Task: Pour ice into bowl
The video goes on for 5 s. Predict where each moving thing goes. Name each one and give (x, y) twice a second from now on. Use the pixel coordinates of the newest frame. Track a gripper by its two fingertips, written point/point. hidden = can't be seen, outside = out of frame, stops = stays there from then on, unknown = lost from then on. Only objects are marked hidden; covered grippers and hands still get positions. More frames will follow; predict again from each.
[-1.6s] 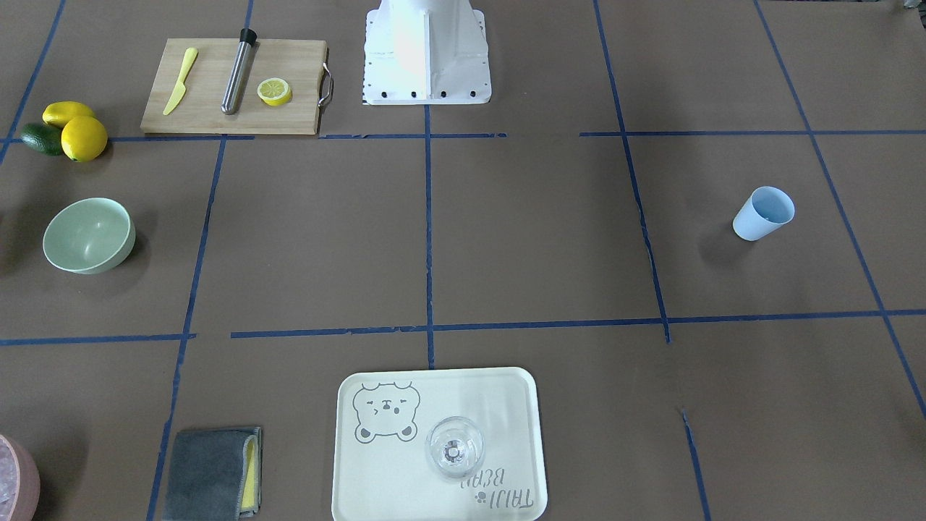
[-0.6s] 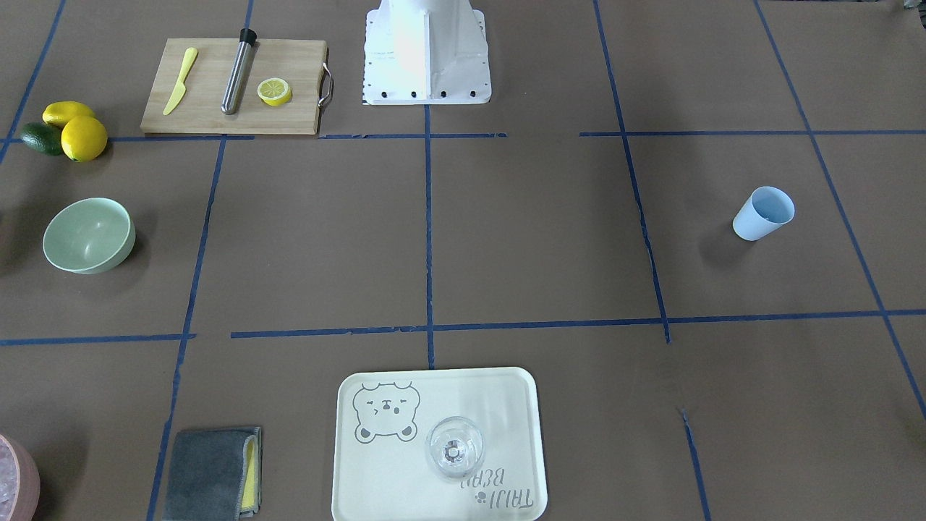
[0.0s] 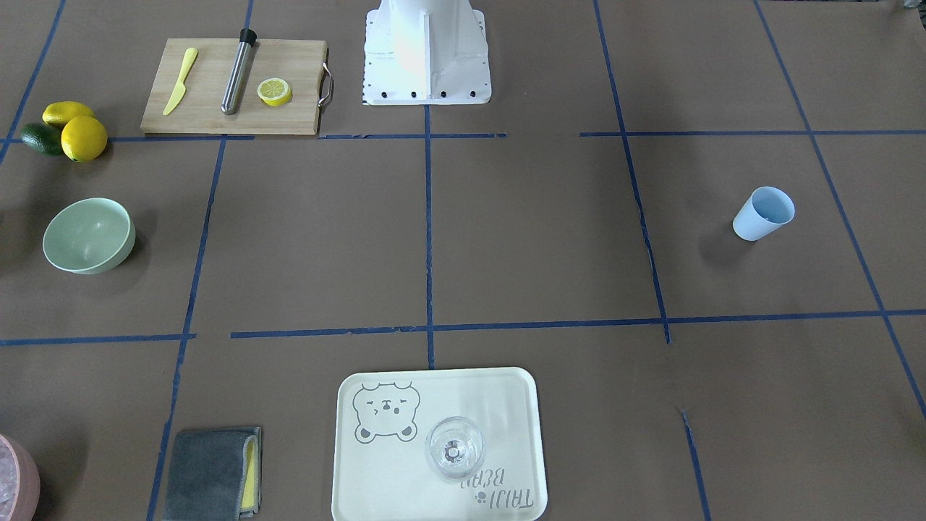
light green bowl: (90, 236) (90, 236) (90, 236) (98, 235) (181, 229) (264, 222) (345, 218) (420, 221) (494, 224) (504, 224) (504, 223)
robot's left gripper: outside outside outside outside outside outside outside outside (912, 184)/(861, 157) (866, 185)/(816, 164) (827, 172)/(779, 159)
robot's right gripper: outside (45, 230)/outside (66, 241)/(16, 249) (71, 244)/(43, 249) (68, 244)/(66, 244) (167, 239)/(164, 239) (334, 215)/(332, 215) (443, 203)/(440, 202) (471, 215)/(468, 215) (479, 211)/(456, 208) (421, 197)/(375, 189)

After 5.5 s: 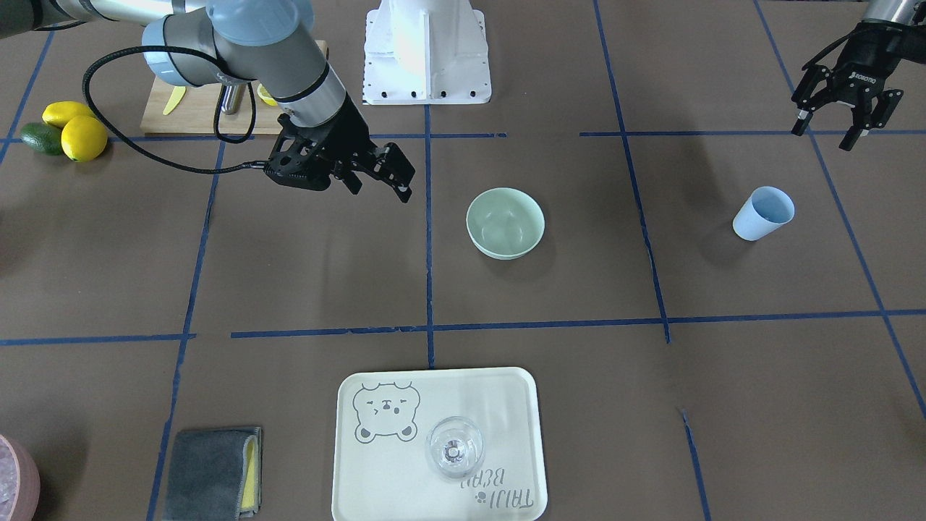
robot's left gripper: (843, 148)/(798, 133) (850, 151)/(802, 135) (818, 174)/(773, 161) (782, 193)/(740, 183) (780, 202)/(734, 196) (788, 204)/(740, 200) (791, 206)/(743, 202) (793, 213)/(745, 211) (790, 228)/(741, 228) (790, 235)/(745, 235) (772, 242)/(735, 240)
robot's right gripper: (406, 198)/(360, 191) (403, 201)/(357, 194) (400, 205)/(354, 197) (396, 209)/(350, 201) (396, 210)/(350, 202) stops

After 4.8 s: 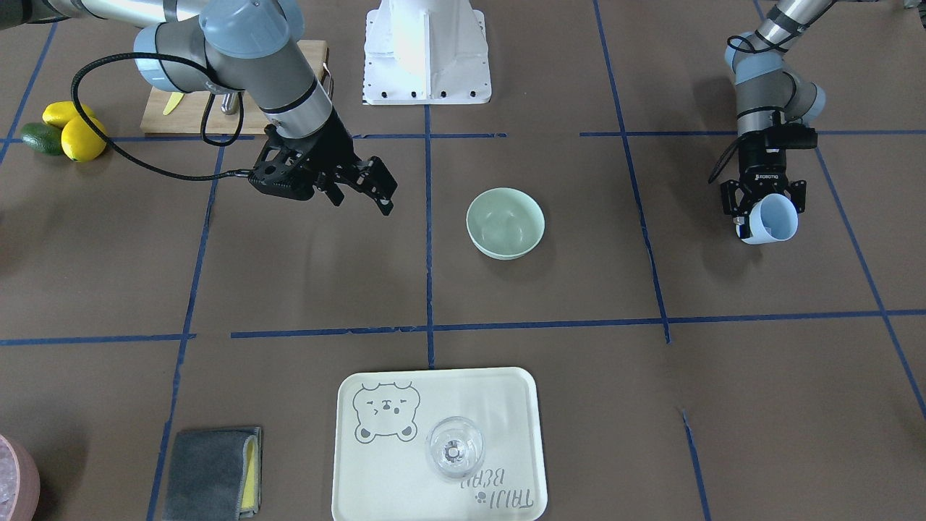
light blue cup: (770, 219) (721, 216) (668, 214) (605, 214) (566, 214) (551, 214) (548, 205) (562, 199) (586, 196) (610, 192) (670, 187)
clear ice cubes: hidden hidden (683, 220) hidden hidden hidden (502, 233) stops
robot's left gripper: (782, 240)/(745, 239) (750, 241)/(709, 237) (661, 232)/(618, 227) (598, 240)/(571, 234) (572, 239)/(562, 234) (544, 232)/(559, 229) (535, 220)/(558, 217) (550, 222)/(560, 218) (608, 213)/(586, 211) (633, 209)/(594, 213) (686, 208)/(647, 212)
robot's right gripper: (388, 211)/(342, 203) (386, 211)/(340, 203) (380, 213)/(333, 206) (371, 216)/(325, 208) (362, 221)/(316, 212) (348, 221)/(303, 212) (339, 223)/(294, 213) stops

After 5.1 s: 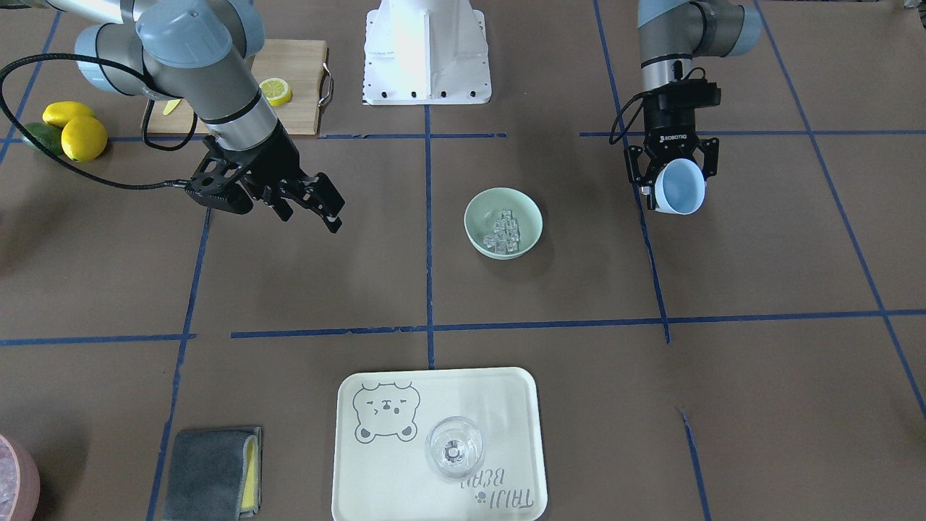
light blue cup: (679, 187) (731, 192) (769, 197) (767, 205) stops
robot's left gripper: (694, 208)/(655, 211) (755, 212)/(717, 211) (786, 220)/(748, 221) (784, 230)/(748, 231) (781, 231)/(745, 232) (781, 232)/(745, 233) (788, 221)/(740, 220) (781, 197)/(733, 189) (788, 167)/(742, 153) (823, 161)/(776, 143) (859, 194)/(805, 176)
robot's right gripper: (336, 229)/(291, 218) (336, 228)/(291, 218) (336, 227)/(291, 217) (338, 227)/(293, 217) (333, 228)/(288, 218) (332, 228)/(287, 218) (336, 227)/(291, 217) (341, 225)/(296, 215) (358, 215)/(312, 207) (399, 187)/(353, 184) (457, 190)/(411, 188)

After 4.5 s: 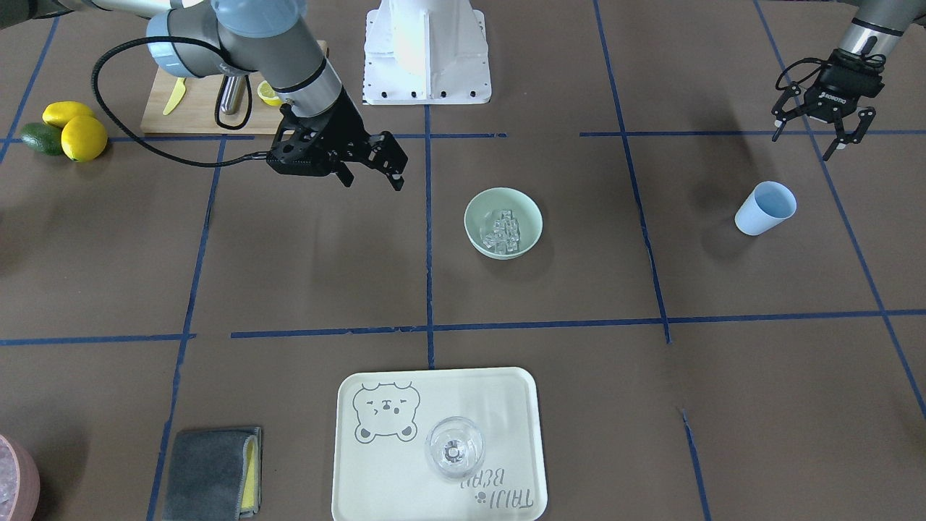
light green bowl: (503, 223) (503, 223) (503, 223) (494, 218) (453, 212) (324, 209) (194, 205) (137, 213) (123, 227) (114, 237) (114, 237)
clear ice cubes: (502, 233) (502, 233) (502, 233) (496, 228) (460, 222) (334, 218) (208, 214) (152, 221) (139, 234) (130, 243) (129, 243)
robot's left gripper: (823, 160)/(775, 143) (859, 193)/(805, 176) (868, 200)/(813, 182) (873, 197)/(818, 179) (907, 191)/(850, 172) outside/(900, 176) outside outside stops
robot's right gripper: (399, 187)/(353, 184) (457, 190)/(410, 188) (494, 215)/(450, 211) (477, 224)/(463, 223) (434, 209)/(431, 209) (299, 197)/(296, 197) (147, 210)/(145, 210) (85, 221)/(83, 221) (82, 243)/(80, 243) (91, 244)/(84, 245) (65, 233)/(24, 240)

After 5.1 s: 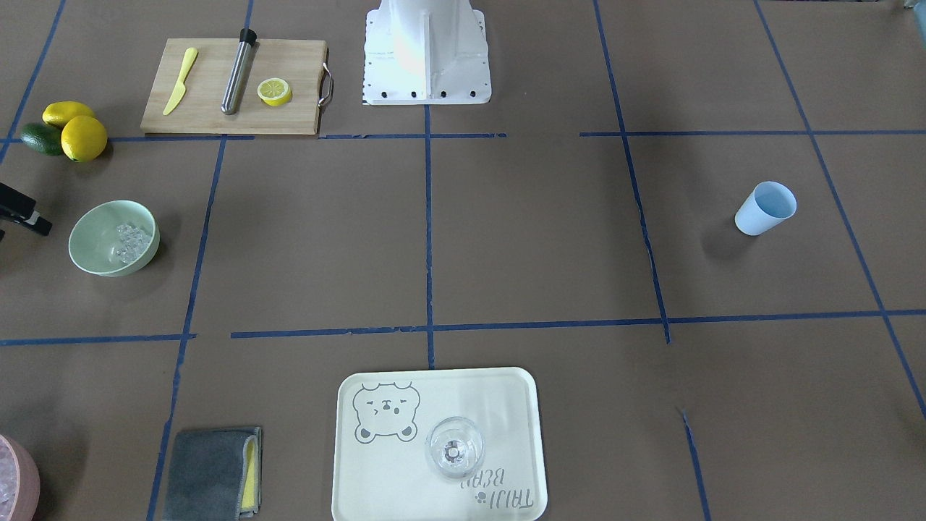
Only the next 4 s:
robot's right gripper: (53, 233)/(10, 240) outside outside outside outside outside outside outside outside

